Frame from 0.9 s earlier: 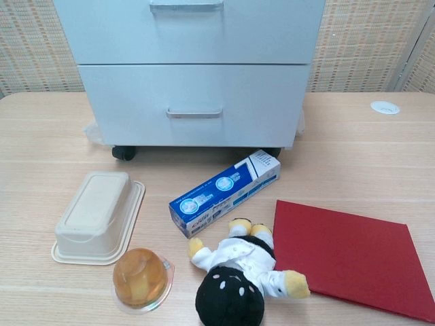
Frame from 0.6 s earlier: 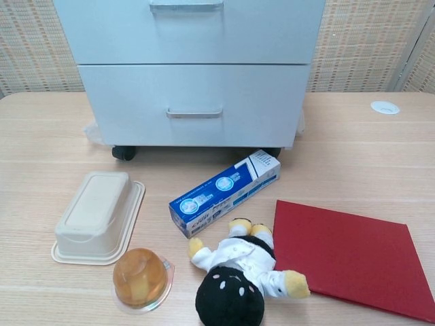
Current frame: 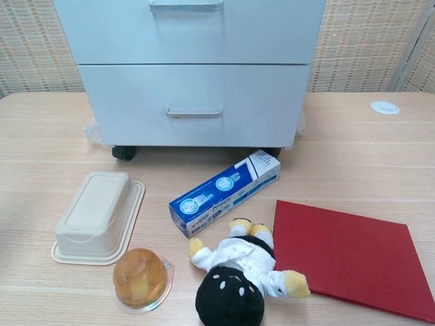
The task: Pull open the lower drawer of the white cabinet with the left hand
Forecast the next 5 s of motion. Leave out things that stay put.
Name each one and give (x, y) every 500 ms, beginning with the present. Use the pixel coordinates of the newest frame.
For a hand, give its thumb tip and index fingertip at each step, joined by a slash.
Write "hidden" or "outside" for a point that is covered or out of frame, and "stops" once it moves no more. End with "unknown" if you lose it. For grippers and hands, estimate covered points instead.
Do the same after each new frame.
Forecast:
white cabinet drawer: (194, 105) (194, 105) (194, 105) (194, 105) (194, 105) (194, 105) (193, 110) (192, 116) (190, 122) (188, 130) (186, 134)
left robot hand: outside (52, 107)/(81, 96) (126, 111)/(156, 90) (152, 123)/(177, 104) (164, 127)/(185, 109) (164, 131)/(183, 116) (160, 136)/(178, 127) (156, 146)/(174, 139) (151, 158)/(171, 149) (143, 170)/(166, 162) (133, 162)/(162, 151)

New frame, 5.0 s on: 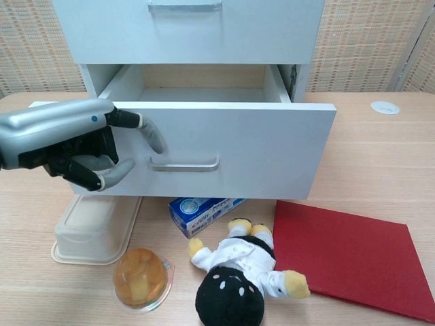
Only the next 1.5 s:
left robot hand: (133, 162)/(162, 151) (42, 102)/(61, 108) outside outside

